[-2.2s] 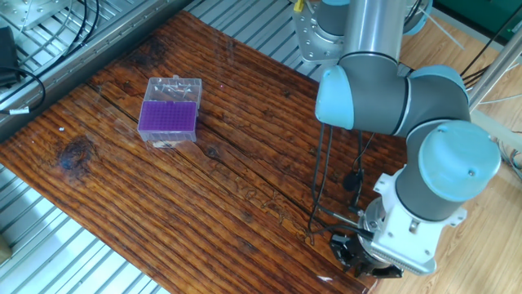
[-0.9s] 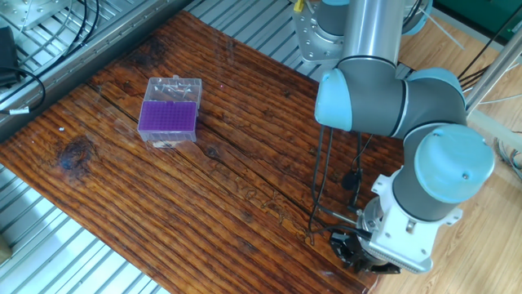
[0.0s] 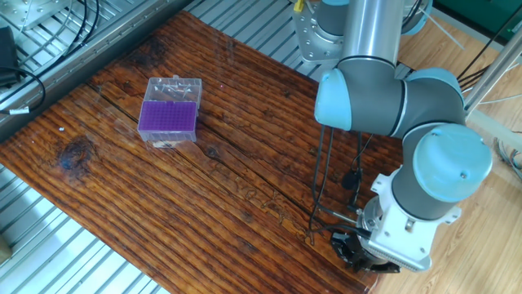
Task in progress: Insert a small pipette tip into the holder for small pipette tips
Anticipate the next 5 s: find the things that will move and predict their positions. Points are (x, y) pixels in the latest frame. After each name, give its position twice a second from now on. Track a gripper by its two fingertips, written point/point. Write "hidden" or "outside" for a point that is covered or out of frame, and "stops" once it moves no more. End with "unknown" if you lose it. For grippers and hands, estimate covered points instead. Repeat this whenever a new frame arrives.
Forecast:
gripper: (359, 267)/(350, 263) (355, 266)/(349, 263) (354, 263)/(350, 261) (335, 256)/(331, 254) (299, 240)/(294, 239) (265, 224)/(258, 224) (256, 216)/(251, 216) (261, 210)/(254, 212) (270, 204)/(264, 205) (267, 198)/(261, 198) (238, 161)/(232, 162)

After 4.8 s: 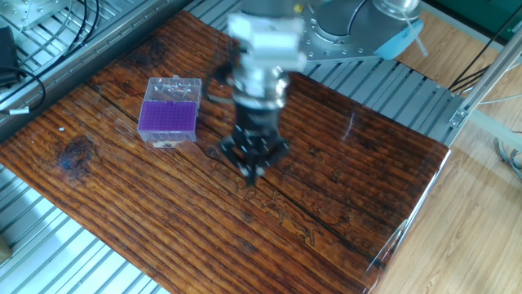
gripper: (257, 184)/(251, 184) (227, 148)/(221, 148) (227, 140)/(221, 141) (235, 138)/(228, 139) (232, 137)/(225, 138) (225, 126)/(218, 128) (207, 116)/(201, 118) (199, 113)/(193, 115) (197, 112)/(191, 115) (194, 112)/(189, 114) (186, 101)/(181, 103)

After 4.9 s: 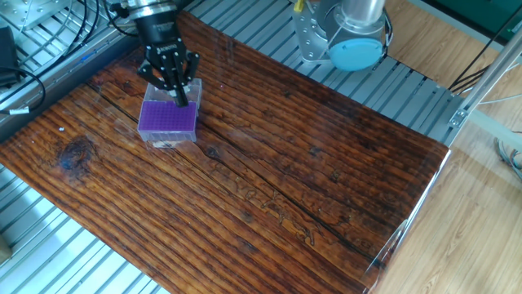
gripper: (187, 103)/(182, 105) (185, 97)/(180, 98) (187, 100)/(182, 102) (186, 105)/(181, 106) (186, 107)/(182, 109) (184, 111)/(180, 113) (187, 113)/(182, 115) (193, 108)/(188, 110) (198, 105)/(193, 107) (200, 106)/(196, 107) (198, 111)/(193, 113)

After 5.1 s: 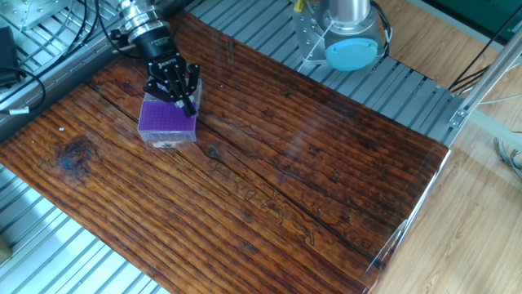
small clear pipette tip: hidden hidden (175, 117) (173, 111) (171, 105) (174, 108) (174, 111) (174, 113) (175, 116) (178, 118) (177, 121)
gripper: (197, 111)/(193, 113) (187, 118)/(182, 120) (180, 111)/(175, 112) (175, 99)/(170, 101) (176, 97)/(170, 99) (178, 101)/(173, 103) (178, 103)/(173, 105) (177, 105)/(172, 107) (178, 109)/(173, 111) (181, 111)/(176, 113) (181, 113)/(176, 115)

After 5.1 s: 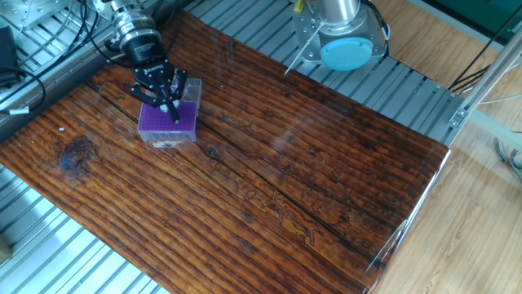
small clear pipette tip: (177, 122) (170, 124) (178, 132) (200, 155) (222, 179) (227, 184) stops
gripper: (179, 115)/(175, 117) (171, 120)/(167, 121) (172, 117)/(168, 119) (175, 117)/(171, 119) (178, 126)/(174, 127) (178, 126)/(174, 127) (177, 123)/(173, 124) (181, 120)/(177, 121) (186, 125)/(183, 126) (192, 128)/(188, 129) (200, 126)/(196, 128)

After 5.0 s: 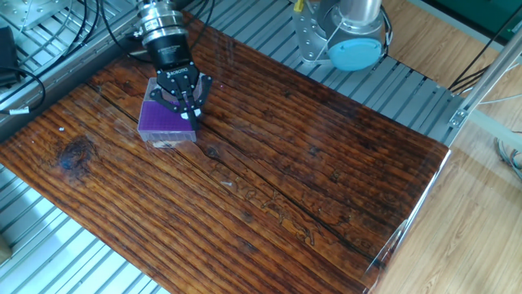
gripper: (199, 126)/(195, 128) (204, 130)/(201, 131) (207, 131)/(203, 132) (203, 129)/(199, 130) (189, 126)/(185, 126) (174, 115)/(170, 114) (169, 115)/(166, 115) (169, 112)/(164, 111) (175, 112)/(170, 110) (196, 127)/(192, 125) (214, 129)/(210, 127)

